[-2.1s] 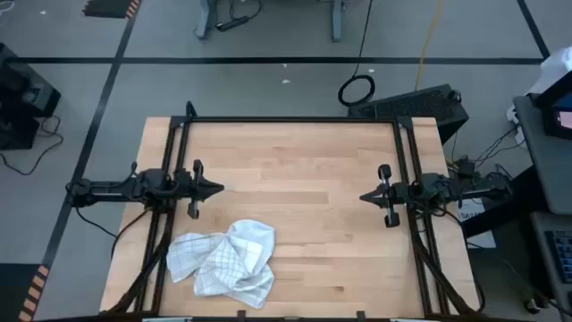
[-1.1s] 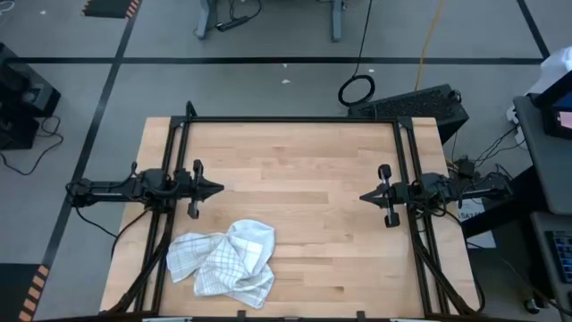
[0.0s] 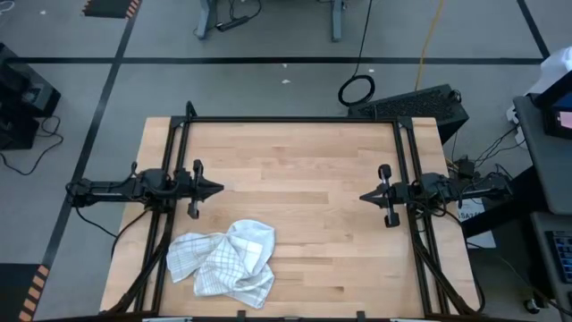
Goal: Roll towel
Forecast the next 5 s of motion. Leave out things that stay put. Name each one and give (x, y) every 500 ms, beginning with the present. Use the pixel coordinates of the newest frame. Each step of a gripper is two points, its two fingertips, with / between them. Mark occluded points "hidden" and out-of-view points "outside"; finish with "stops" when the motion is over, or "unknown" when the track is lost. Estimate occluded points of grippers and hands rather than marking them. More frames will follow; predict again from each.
white checked towel: (226, 262) (226, 262) (226, 262) (226, 262) (226, 262) (227, 262) (242, 255) (264, 243) (268, 234) (281, 222) (297, 203)
robot's left gripper: (224, 186)/(224, 188) (217, 178)/(217, 180) (205, 157)/(205, 159) (232, 184)/(231, 186) (248, 224)/(244, 236) (255, 242)/(250, 252) (271, 232)/(271, 233) (268, 175)/(269, 175) (268, 158)/(268, 159) (265, 154)/(265, 155) (260, 151)/(260, 151)
robot's right gripper: (360, 198)/(360, 198) (360, 197)/(360, 197) (360, 197)/(360, 197) (365, 191)/(365, 191) (360, 182)/(360, 182) (359, 181)/(359, 181) (349, 185)/(349, 185) (332, 225)/(331, 218) (303, 233)/(304, 218) (297, 213)/(297, 212) (331, 184)/(331, 184)

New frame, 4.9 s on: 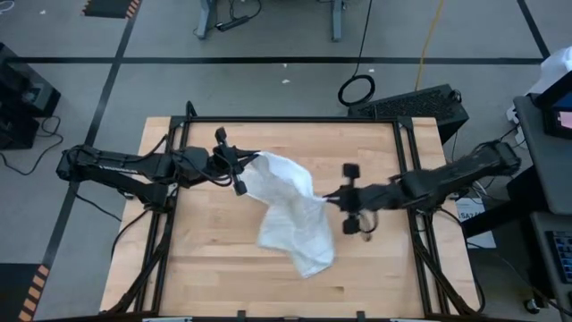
white checked towel: (291, 212) (320, 168) (322, 209) (322, 217) (318, 219) (313, 223) (312, 224) (312, 224) (312, 224) (313, 224) (310, 233)
robot's left gripper: (260, 151)/(260, 152) (258, 148)/(259, 149) (256, 219)/(256, 220) (284, 234)/(283, 235) (290, 256)/(290, 257) (278, 276)/(278, 277) (278, 275)/(278, 275) (284, 263)/(281, 267) (280, 258)/(276, 266) (280, 241)/(277, 251) (291, 187)/(293, 197)
robot's right gripper: (324, 197)/(324, 197) (359, 145)/(359, 145) (344, 229)/(344, 229) (362, 239)/(363, 236) (339, 229)/(345, 219) (312, 194)/(318, 188) (310, 203)/(315, 198) (317, 199)/(317, 198) (309, 200)/(317, 194) (315, 198)/(316, 197) (320, 211)/(320, 211)

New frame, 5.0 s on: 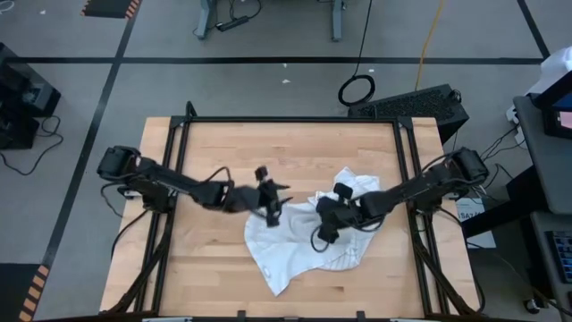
white checked towel: (310, 233) (310, 235) (311, 239) (311, 242) (307, 240) (294, 231) (280, 228) (273, 230) (272, 233) stops
robot's left gripper: (291, 187)/(293, 197) (305, 200)/(306, 206) (304, 214)/(304, 221) (311, 212)/(310, 220) (309, 211)/(308, 219) (288, 207)/(288, 209) (252, 216)/(253, 217) (256, 192)/(261, 207) (272, 152)/(278, 162) (274, 148)/(280, 158) (276, 151)/(280, 157)
robot's right gripper: (320, 211)/(320, 211) (322, 224)/(322, 223) (325, 239)/(327, 233) (332, 235)/(337, 225) (327, 226)/(330, 221) (336, 190)/(336, 189) (335, 167)/(336, 166) (337, 190)/(337, 190) stops

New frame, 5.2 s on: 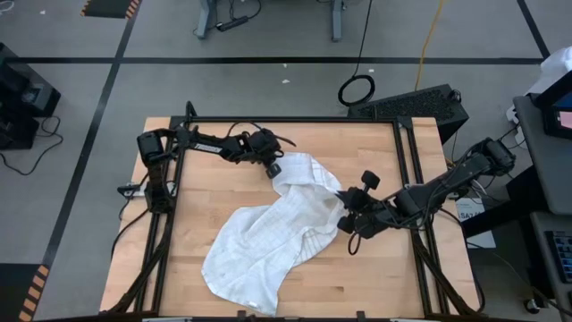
white checked towel: (271, 234) (271, 234) (271, 234) (271, 234) (271, 234) (271, 234) (271, 234) (271, 234) (271, 234) (271, 231) (272, 211)
robot's left gripper: (275, 156)/(276, 157) (276, 162)/(276, 163) (276, 172)/(276, 173) (276, 174)/(277, 175) (276, 179)/(276, 179) (273, 169)/(274, 170) (272, 164)/(273, 165) (273, 167)/(275, 169) (272, 156)/(284, 167) (279, 162)/(281, 163) (270, 124)/(271, 124)
robot's right gripper: (336, 193)/(336, 193) (336, 197)/(336, 197) (336, 198)/(336, 198) (336, 198)/(336, 198) (337, 198)/(337, 198) (337, 198)/(337, 198) (337, 198)/(337, 198) (336, 198)/(337, 198) (336, 201)/(336, 201) (336, 199)/(336, 199) (347, 161)/(348, 161)

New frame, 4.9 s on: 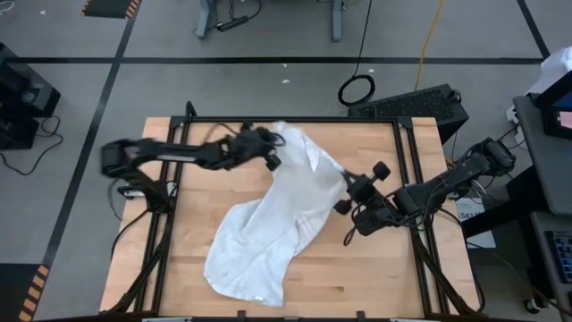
white checked towel: (272, 218) (275, 182) (272, 195) (272, 190) (272, 190) (273, 190) (274, 190) (279, 190) (288, 194) (301, 202) (304, 203)
robot's left gripper: (277, 135)/(277, 135) (239, 114)/(239, 115) (239, 138)/(239, 138) (243, 120)/(244, 120) (245, 118)/(245, 119) (248, 121)/(249, 121) (251, 124)/(251, 125) (251, 128)/(252, 128) (246, 122)/(246, 123) (254, 127)/(254, 128) (255, 164)/(259, 173)
robot's right gripper: (343, 169)/(343, 169) (348, 153)/(349, 152) (330, 169)/(330, 169) (335, 143)/(335, 142) (332, 164)/(338, 157) (306, 191)/(312, 186) (298, 181)/(304, 177) (309, 182)/(309, 182) (345, 193)/(345, 193) (356, 194)/(359, 190) (357, 207)/(363, 201)

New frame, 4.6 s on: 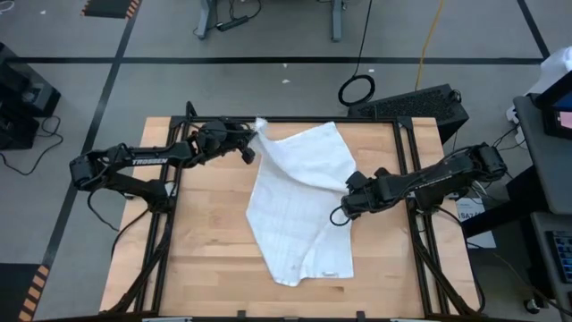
white checked towel: (303, 204) (304, 202) (305, 201) (306, 199) (307, 199) (307, 197) (307, 196) (307, 194) stops
robot's left gripper: (256, 131)/(258, 134) (256, 174)/(259, 184) (251, 220)/(251, 228) (264, 216)/(264, 219) (292, 203)/(292, 204) (264, 234)/(263, 249) (260, 242)/(260, 259) (266, 244)/(267, 260) (275, 239)/(280, 254) (288, 232)/(293, 247) (286, 198)/(290, 213)
robot's right gripper: (357, 192)/(362, 188) (355, 214)/(361, 208) (343, 253)/(345, 245) (336, 262)/(338, 256) (331, 264)/(333, 258) (317, 272)/(318, 266) (294, 276)/(295, 264) (295, 256)/(295, 255) (307, 227)/(307, 227) stops

